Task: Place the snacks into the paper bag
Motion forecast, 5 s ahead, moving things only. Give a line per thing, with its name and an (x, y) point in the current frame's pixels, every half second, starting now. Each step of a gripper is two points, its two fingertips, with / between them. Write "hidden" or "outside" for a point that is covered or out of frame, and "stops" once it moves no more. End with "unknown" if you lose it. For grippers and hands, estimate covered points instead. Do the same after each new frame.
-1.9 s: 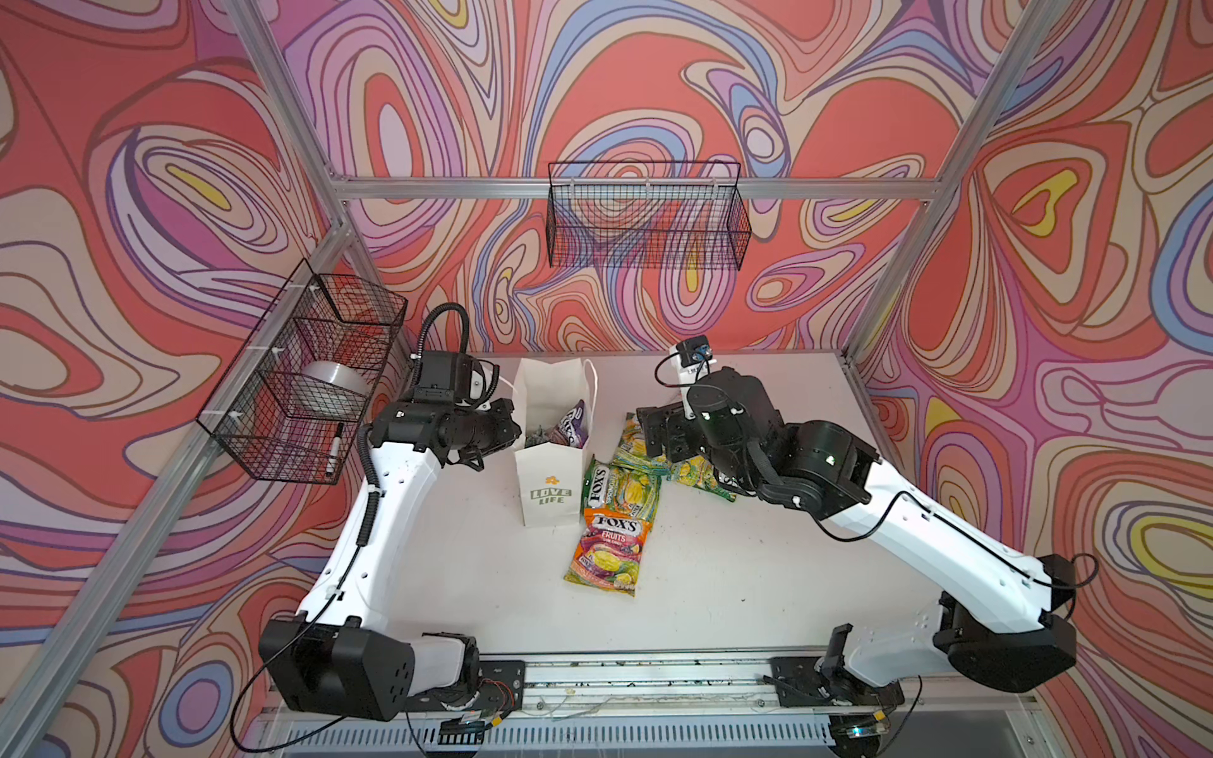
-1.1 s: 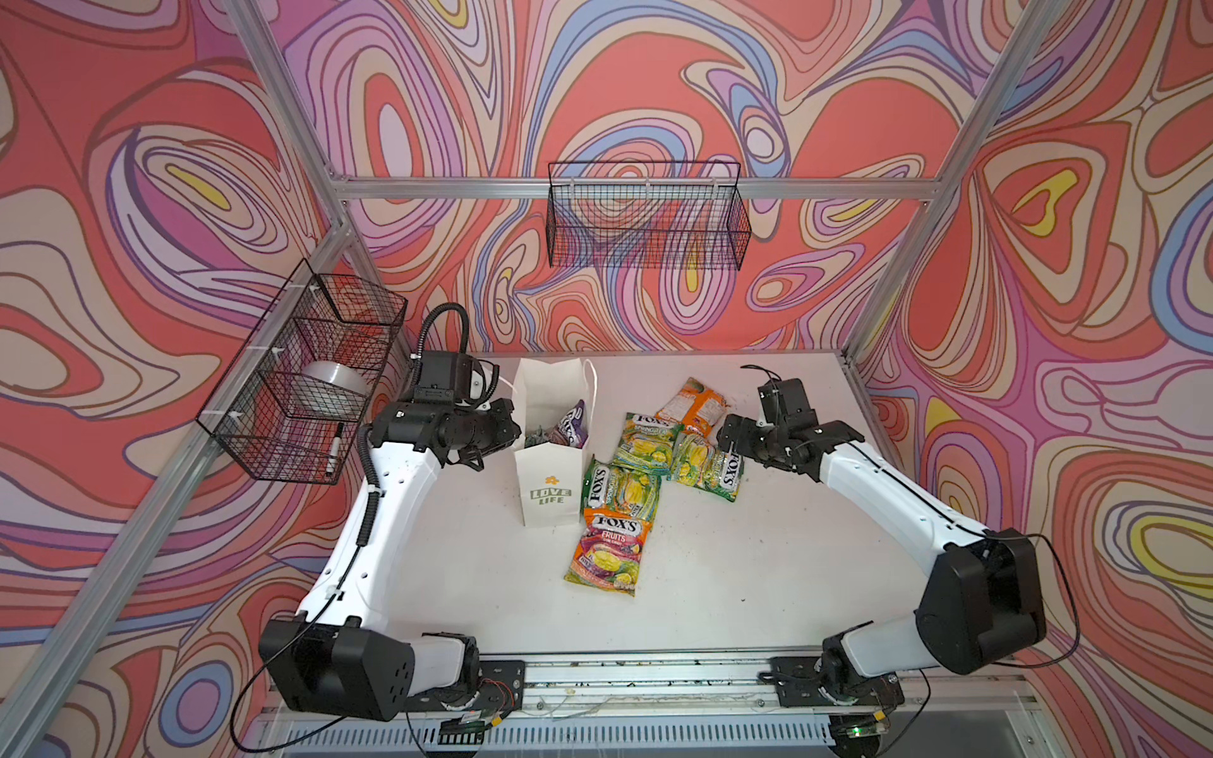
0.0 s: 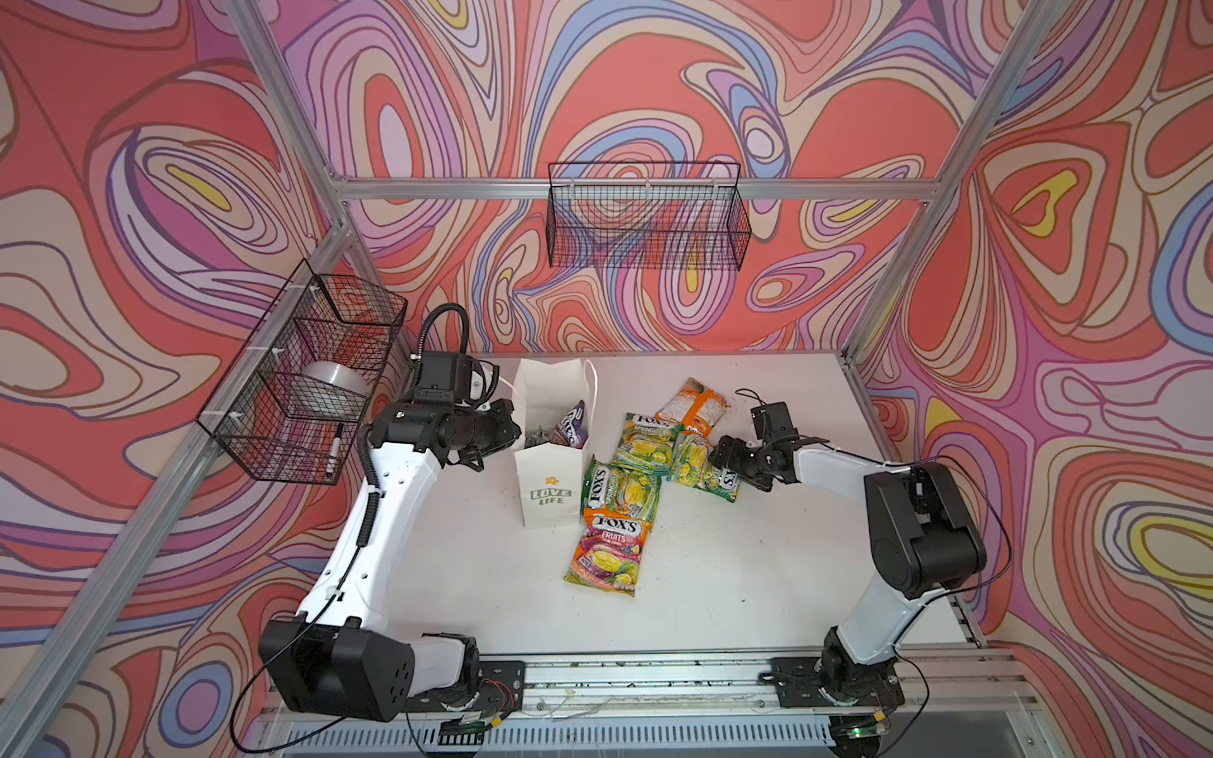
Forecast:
green and yellow Fox's candy packet: (707, 468) (703, 466) (703, 466) (710, 466) (710, 447) (701, 416) (661, 355) (567, 361) (563, 392) (558, 405) (557, 418)
robot's right gripper: (710, 458)/(742, 474) (712, 458)/(727, 467) (718, 460)/(721, 462) (726, 457)/(728, 458) (735, 445)/(737, 447) (722, 409)/(724, 410) (684, 342)/(685, 343) (580, 345)/(581, 345) (570, 380)/(572, 380) (561, 387)/(563, 387) (540, 388)/(561, 384)

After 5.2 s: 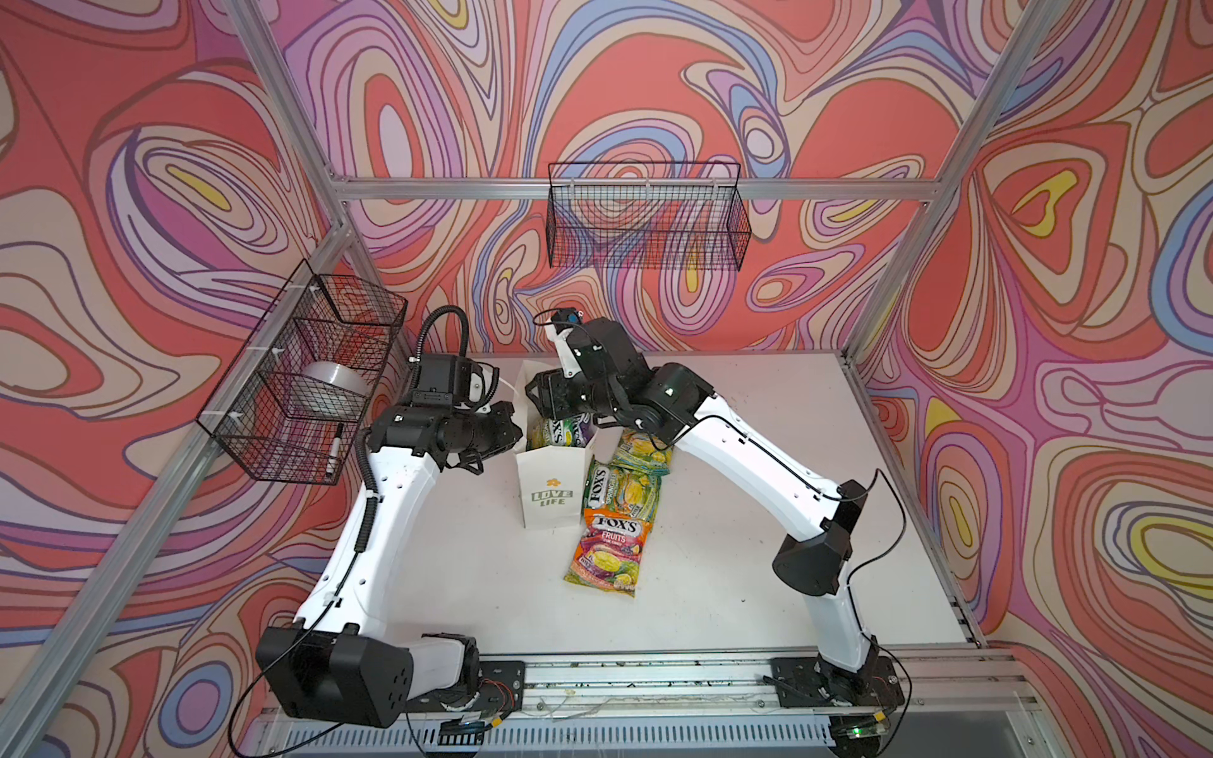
white paper bag: (553, 445) (553, 445) (553, 445) (553, 445) (551, 445) (553, 429) (606, 431) (726, 470) stops
green and yellow Fox's candy packet: (557, 424) (559, 424) (559, 423) (559, 423) (558, 421) (559, 402) (608, 398) (717, 429) (728, 441) stops
purple snack packet: (576, 432) (576, 430) (576, 430) (576, 430) (575, 429) (578, 410) (582, 394) hidden (745, 449) stops
robot's left gripper: (519, 434)/(520, 433) (519, 434)/(520, 434) (519, 434)/(520, 434) (519, 434)/(520, 434) (518, 434)/(519, 434) (502, 417)/(503, 416) (588, 410)/(589, 410) (694, 438)/(695, 438) (712, 449)/(713, 449) (710, 450)/(711, 450) (701, 450)/(721, 451)
robot's right gripper: (528, 389)/(556, 382) (554, 366)/(604, 353) (588, 389)/(640, 376) (589, 395)/(636, 386) (593, 398)/(593, 398) (568, 366)/(568, 366) (627, 361)/(627, 361) (726, 390)/(726, 390) (756, 405)/(756, 405) (773, 414)/(773, 414) (781, 419)/(781, 419)

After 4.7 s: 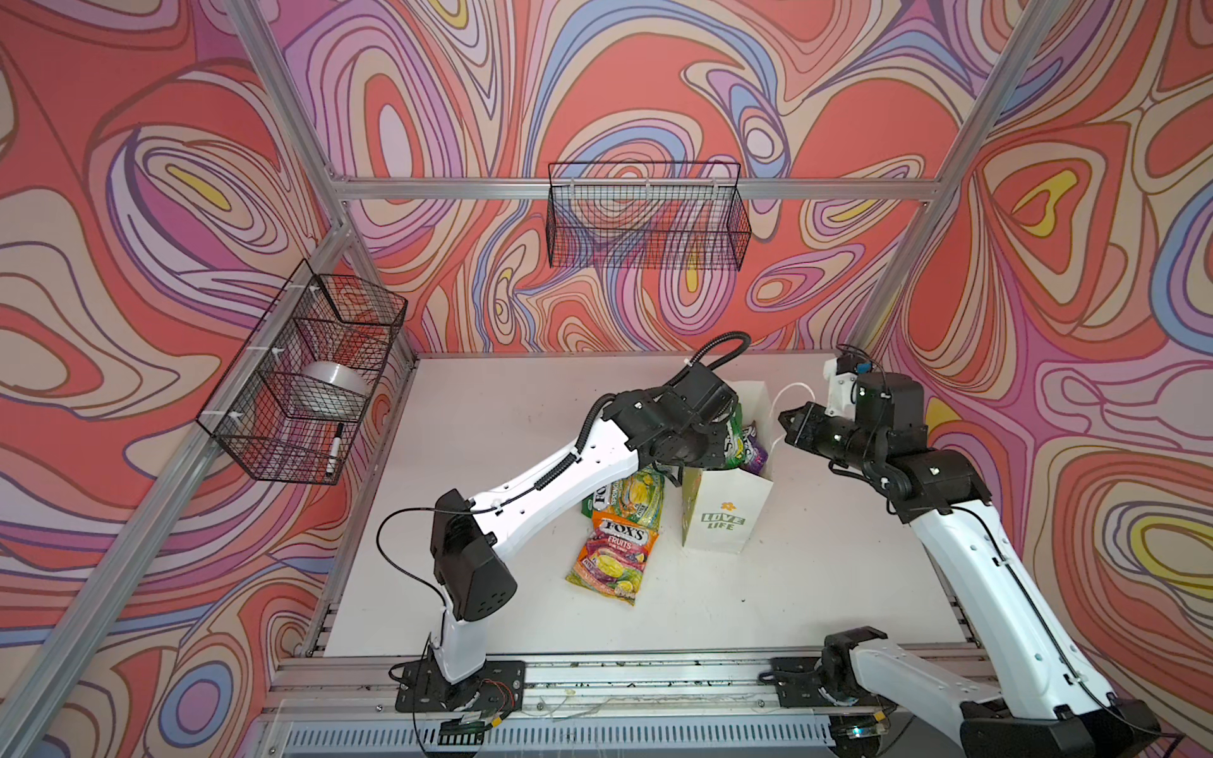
robot's left gripper: (710, 451)/(710, 451) (687, 443)/(739, 449) (583, 426)/(637, 437) (563, 517)/(603, 511) (581, 502)/(616, 496) (596, 495)/(621, 493) (604, 492)/(612, 490) (587, 458)/(590, 457) (565, 459)/(610, 453) (578, 501)/(622, 507) (584, 501)/(619, 506)

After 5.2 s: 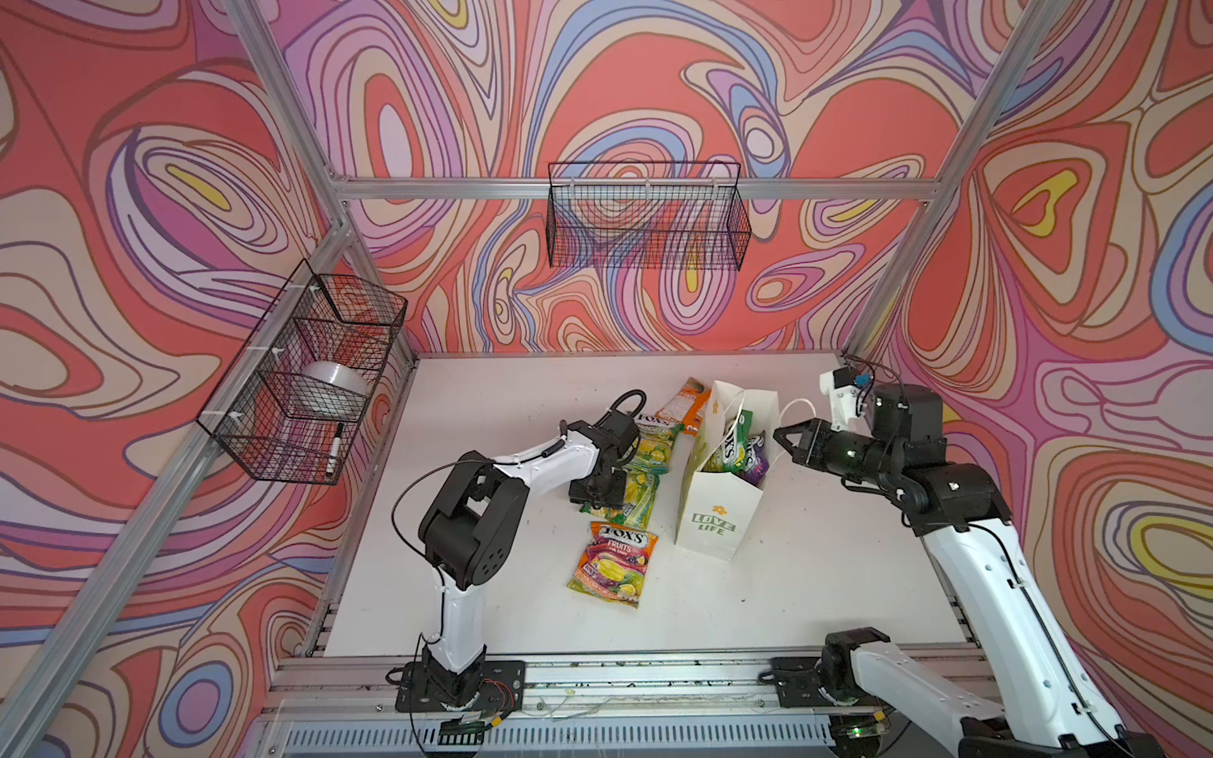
green and yellow Fox's candy packet: (620, 495) (606, 487) (593, 462) (660, 400) (767, 392) (778, 413) (758, 421) (750, 426) (734, 417) hidden (718, 449)
robot's left gripper: (588, 501)/(614, 504) (584, 497)/(591, 497) (570, 473)/(574, 473) (615, 403)/(618, 403) (750, 417)/(753, 417) (749, 428)/(752, 428) (718, 420)/(721, 420) (713, 415)/(716, 416) (706, 415)/(721, 427) (705, 405)/(748, 437) (634, 394)/(693, 419)

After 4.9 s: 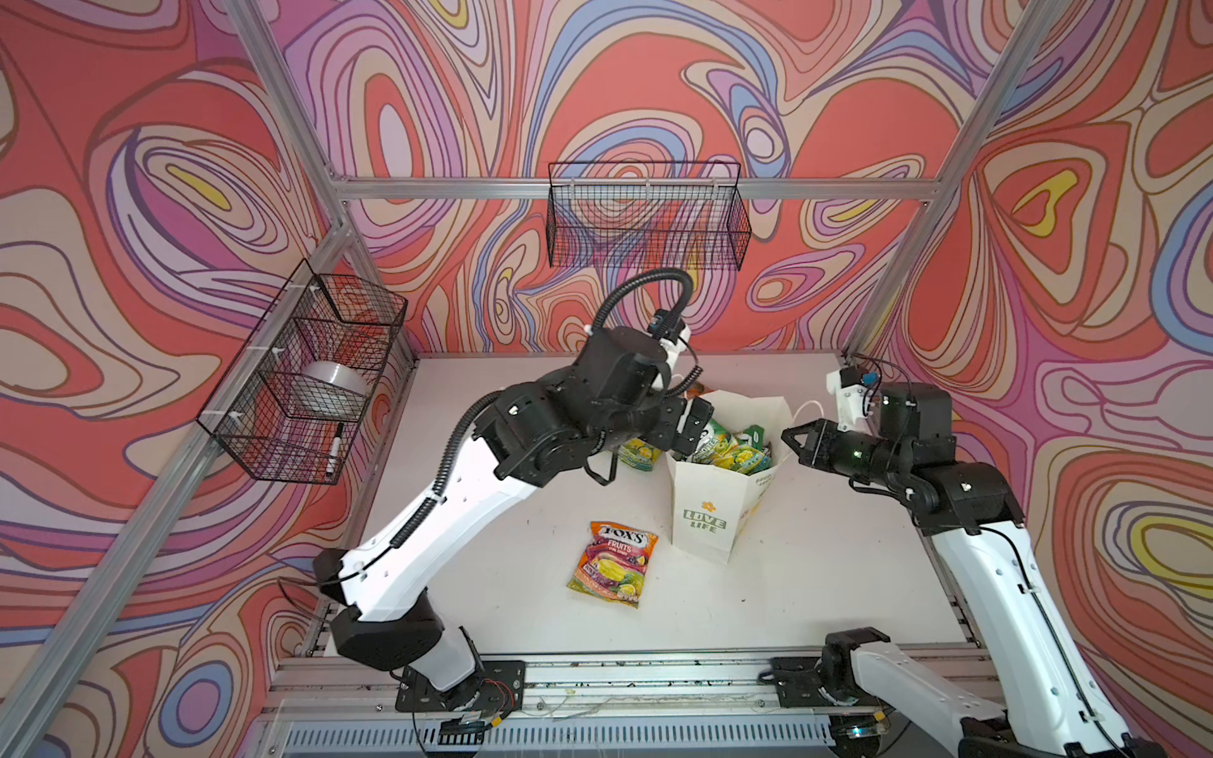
orange and pink Fox's candy packet: (614, 563) (614, 563) (614, 563) (614, 563) (616, 563) (614, 556) (605, 536) (584, 502) (598, 439) (707, 419) (761, 426)
robot's left gripper: (652, 387)/(711, 413) (590, 458)/(642, 476) (581, 549)/(629, 564) (584, 553)/(630, 571) (591, 553)/(632, 568) (603, 557)/(629, 565) (598, 535)/(613, 538) (568, 505)/(583, 506) (570, 437)/(586, 438) (701, 400)/(717, 405) (748, 416)/(761, 424)

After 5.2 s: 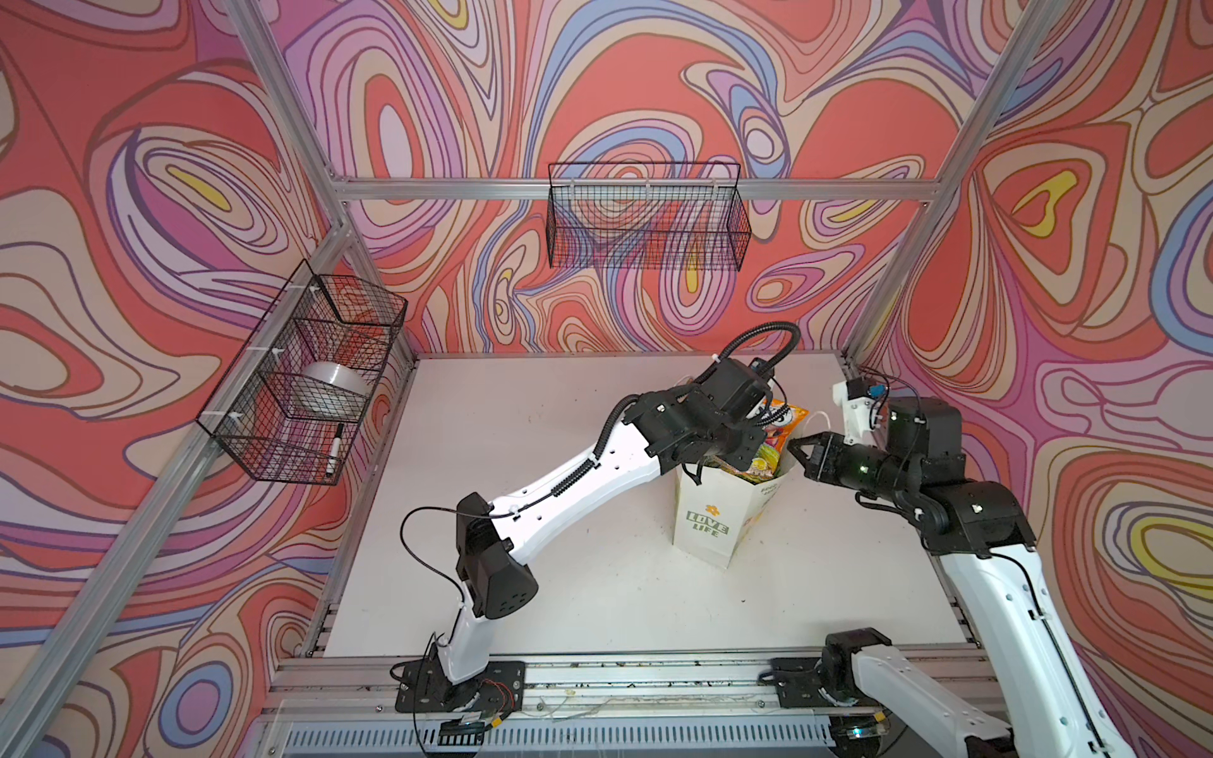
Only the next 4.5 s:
orange and pink Fox's candy packet: (764, 440) (758, 445) (752, 450) (743, 455) (729, 454) stops
robot's left gripper: (742, 432)/(755, 440) (730, 446)/(743, 454) (733, 449)/(747, 458) (722, 439)/(765, 463) (716, 387)/(774, 417) (604, 377)/(666, 398) (566, 417)/(615, 416) (609, 434)/(650, 438) (622, 434)/(660, 449) (620, 433)/(653, 448)

